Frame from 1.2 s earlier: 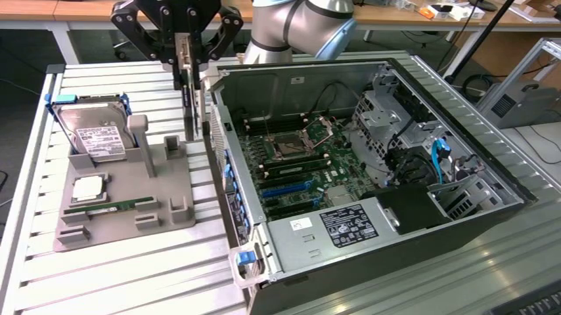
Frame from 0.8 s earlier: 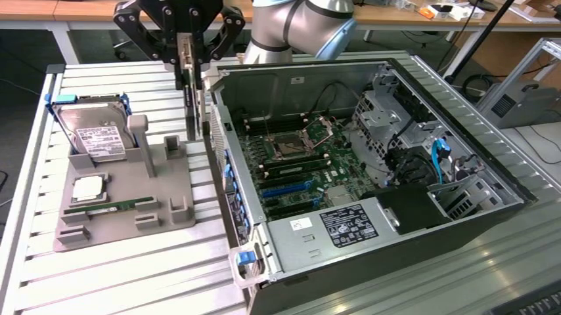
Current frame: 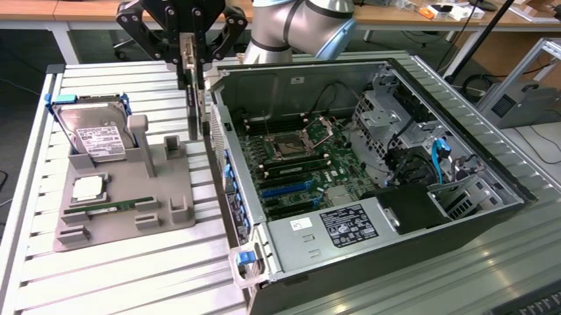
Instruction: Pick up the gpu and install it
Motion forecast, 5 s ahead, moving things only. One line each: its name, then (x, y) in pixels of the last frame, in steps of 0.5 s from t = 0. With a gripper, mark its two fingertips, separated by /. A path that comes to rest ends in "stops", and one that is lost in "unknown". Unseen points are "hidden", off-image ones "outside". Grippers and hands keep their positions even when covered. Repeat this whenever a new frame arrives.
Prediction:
graphics card: (194, 91) (195, 91) (196, 91) (197, 91) (197, 91) (198, 91) (200, 91) (200, 91) (203, 91) (206, 91) (208, 91)
gripper: (197, 83)/(184, 84) (198, 83)/(185, 84) (200, 83)/(186, 83) (200, 83)/(187, 83) (201, 83)/(188, 83) (202, 83)/(188, 83) (203, 83)/(190, 83) (204, 83)/(190, 83) (205, 83)/(192, 83) (209, 83)/(196, 83) (212, 82)/(198, 83)

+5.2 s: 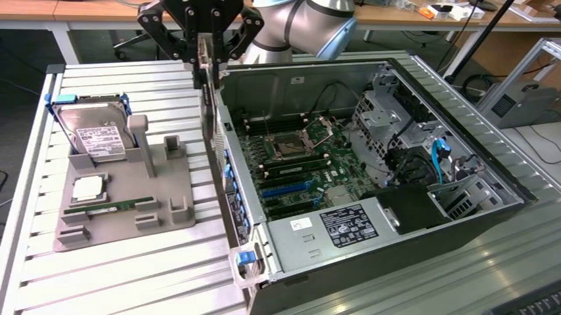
graphics card: (209, 91) (211, 91) (214, 91) (216, 90) (219, 90) (220, 90) (221, 90) stops
gripper: (212, 82)/(199, 83) (215, 82)/(201, 83) (216, 82)/(203, 82) (219, 82)/(206, 82) (223, 82)/(210, 82) (224, 82)/(211, 82) (225, 82)/(212, 82) stops

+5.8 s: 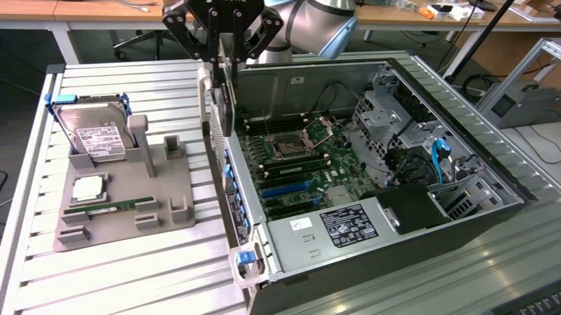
graphics card: (227, 89) (228, 89) (229, 89) (230, 89) (231, 90) (232, 90) (233, 90) (234, 91) (236, 91) stops
gripper: (230, 81)/(217, 82) (231, 81)/(219, 82) (233, 81)/(220, 82) (233, 82)/(221, 82) (234, 82)/(221, 82) (235, 82)/(222, 82) (236, 82)/(223, 82) (237, 82)/(225, 83) (239, 82)/(227, 83) stops

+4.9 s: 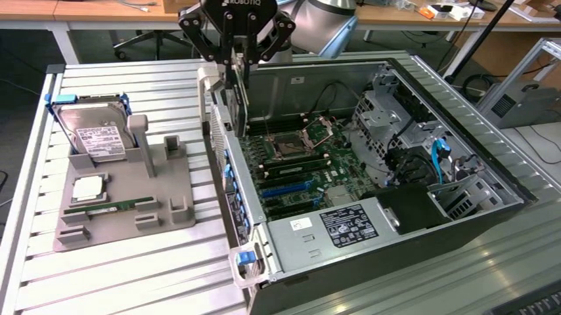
graphics card: (238, 92) (242, 93) (245, 95) (249, 96) (252, 97) (256, 99) (259, 101) (262, 103) (265, 104) stops
gripper: (242, 83)/(229, 83) (244, 83)/(232, 83) (246, 83)/(234, 83) (248, 84)/(236, 84) (256, 87)/(244, 88) (260, 90)/(248, 90) (265, 93)/(253, 93) (266, 93)/(255, 94) stops

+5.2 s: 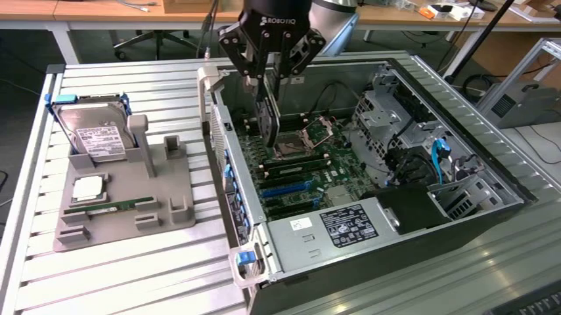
graphics card: (268, 106) (269, 107) (271, 108) (272, 108) (273, 109) (274, 109) (276, 109) (277, 110) (279, 111) stops
gripper: (271, 95)/(259, 96) (272, 96)/(261, 96) (274, 96)/(262, 97) (274, 96)/(263, 97) (275, 97)/(264, 97) (276, 97)/(265, 98) (278, 98)/(266, 98) (279, 98)/(268, 99) (282, 99)/(270, 100) stops

